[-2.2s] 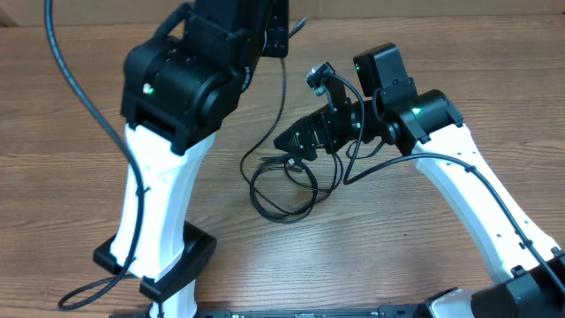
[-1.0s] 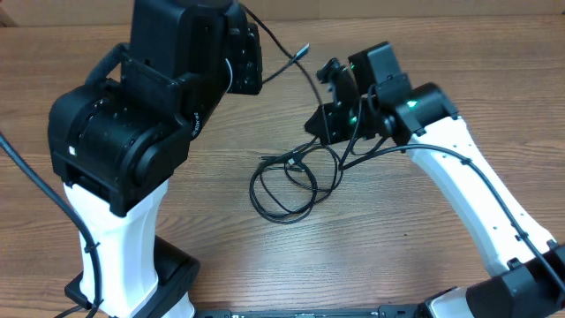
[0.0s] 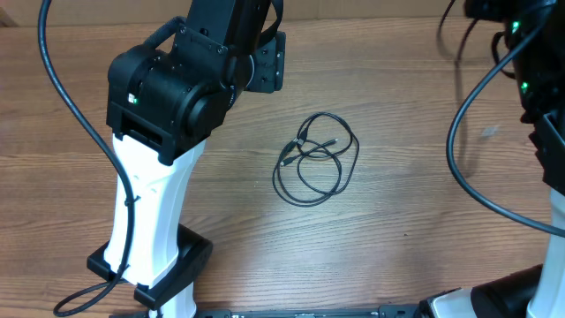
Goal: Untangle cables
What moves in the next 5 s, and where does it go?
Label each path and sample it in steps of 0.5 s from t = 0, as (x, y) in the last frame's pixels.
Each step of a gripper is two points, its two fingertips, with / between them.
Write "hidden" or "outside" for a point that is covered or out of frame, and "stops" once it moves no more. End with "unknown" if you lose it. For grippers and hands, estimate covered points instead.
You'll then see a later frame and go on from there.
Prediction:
black cable with silver plug: (464, 79) (459, 95) (535, 133) (530, 128) (517, 146) stops
robot's left gripper: (227, 47)/(273, 51) (228, 49)/(274, 54) (217, 83)/(253, 89) (166, 142)/(205, 142) (158, 169)/(208, 166) (168, 186)/(217, 182) (157, 188)/(207, 177) (194, 154)/(238, 142) (194, 159)/(238, 147) stops
robot's right gripper: outside outside outside outside outside (468, 59)/(507, 82) (392, 131)/(435, 143) (342, 149)/(380, 151) (335, 172)/(358, 179) (330, 169)/(341, 174) (317, 162)/(322, 165)

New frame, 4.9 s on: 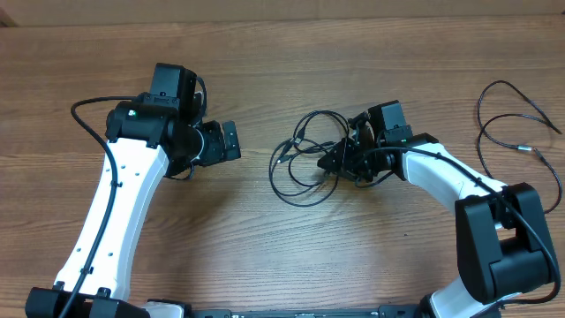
long black cable: (313, 154) (307, 150) (295, 146) (285, 142) (298, 129) (322, 88) (313, 78) (316, 72) (330, 81) (336, 94) (336, 111)
short black cable: (306, 167) (302, 166) (299, 167) (298, 170) (303, 170) (313, 168) (315, 166) (316, 164) (316, 166) (311, 178) (302, 199)
robot's left gripper: (194, 162)/(237, 149) (194, 162)/(237, 149) (192, 161)/(236, 149) (192, 159)/(236, 147) (192, 159)/(236, 147) (192, 159)/(236, 146) (217, 148)/(257, 138) (249, 136)/(285, 138) (264, 134)/(299, 141) stops
robot's right gripper: (320, 164)/(325, 167) (309, 159)/(309, 159) (286, 155)/(286, 155) (296, 128)/(296, 128) (302, 75)/(302, 75) outside outside outside outside outside outside

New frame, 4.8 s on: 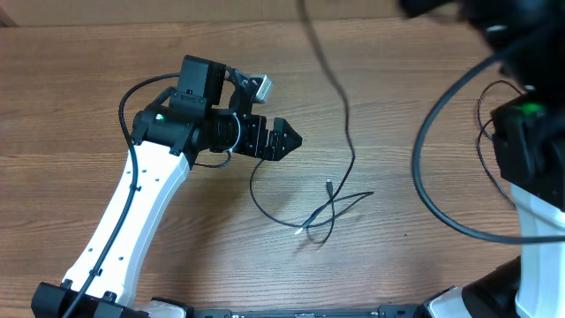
long black cable: (334, 115) (340, 104) (411, 141) (413, 141) (415, 139) (415, 138) (415, 138) (417, 139) (399, 132) (391, 126) (423, 144)
short black cable: (307, 200) (294, 197) (301, 189) (301, 189) (301, 189) (303, 189) (305, 187) (306, 185) (275, 151) (238, 132) (208, 140)
robot's left gripper: (264, 135)/(299, 141) (262, 145)/(297, 150) (257, 153)/(293, 157) (257, 153)/(293, 157) (265, 173)/(301, 182) (270, 207)/(306, 193) (282, 210)/(314, 197) (294, 208)/(306, 201) (294, 176)/(294, 176) (188, 91)/(189, 91) (148, 104)/(148, 103)
robot's right gripper: outside outside outside outside (515, 4)/(515, 4) (506, 8)/(506, 8) (506, 9)/(506, 9) (505, 11)/(506, 12) (505, 13)/(505, 13) (545, 19)/(545, 19) outside

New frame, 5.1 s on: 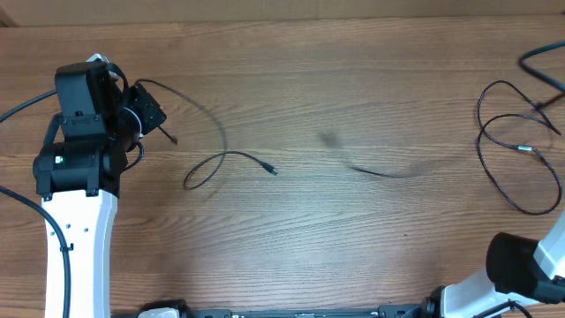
long black cable: (437, 155) (514, 128) (496, 131) (494, 135) (491, 140) stops
short black cable: (207, 142) (212, 152) (226, 148) (230, 158) (235, 167) (238, 175) (238, 175) (238, 175) (238, 175) (245, 171) (343, 129)
robot's left gripper: (147, 104)/(147, 104) (164, 115)/(164, 115) (211, 101)/(211, 101) (246, 83)/(246, 83) (244, 106)/(254, 107) (140, 150)/(173, 137) (112, 170)/(147, 147) stops
robot's right gripper: outside outside outside (540, 56)/outside (457, 63)/(498, 86) (361, 88)/(405, 92) (270, 126)/(305, 115) (233, 163)/(257, 146) (228, 171)/(251, 159) (259, 168)/(259, 168) (446, 45)/(446, 45)

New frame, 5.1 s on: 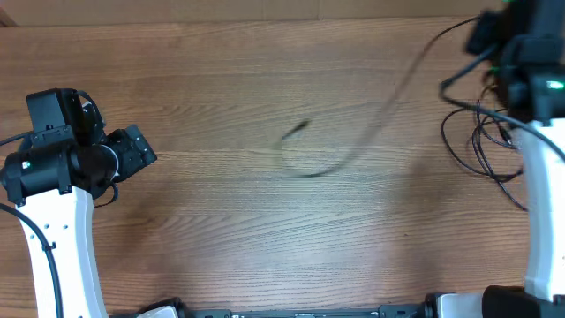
short black cable: (375, 115) (438, 132) (434, 154) (434, 154) (434, 154) (434, 154) (434, 154) (434, 154) (435, 154) (449, 150) (491, 144)
robot's right gripper: (509, 23)/(509, 23) outside outside (464, 95)/(498, 111) (435, 138)/(456, 177) (404, 145)/(424, 180) (400, 154)/(418, 188) (410, 151)/(425, 185) (417, 170)/(421, 179) (432, 162)/(432, 162) (560, 84)/(560, 84)

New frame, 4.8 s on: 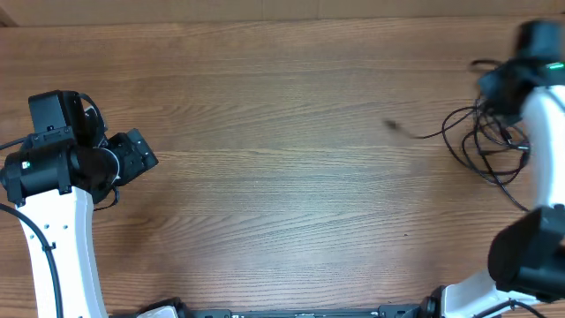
short black cable: (468, 141) (514, 150) (514, 168) stops
robot's left gripper: (116, 178)/(152, 154) (116, 177)/(151, 153) (125, 152)/(162, 129) (183, 157)/(228, 152) (170, 206)/(218, 200) (149, 195)/(203, 193) (126, 220)/(186, 225) (130, 240)/(189, 245) stops
robot's right gripper: (502, 94)/(502, 94) (559, 85)/outside (466, 80)/(503, 107) (374, 108)/(416, 110) (381, 129)/(426, 134) (391, 121)/(439, 125) (402, 149)/(450, 152) (397, 174)/(443, 179) (401, 181)/(449, 187) (406, 139)/(454, 144) (415, 147)/(463, 146)

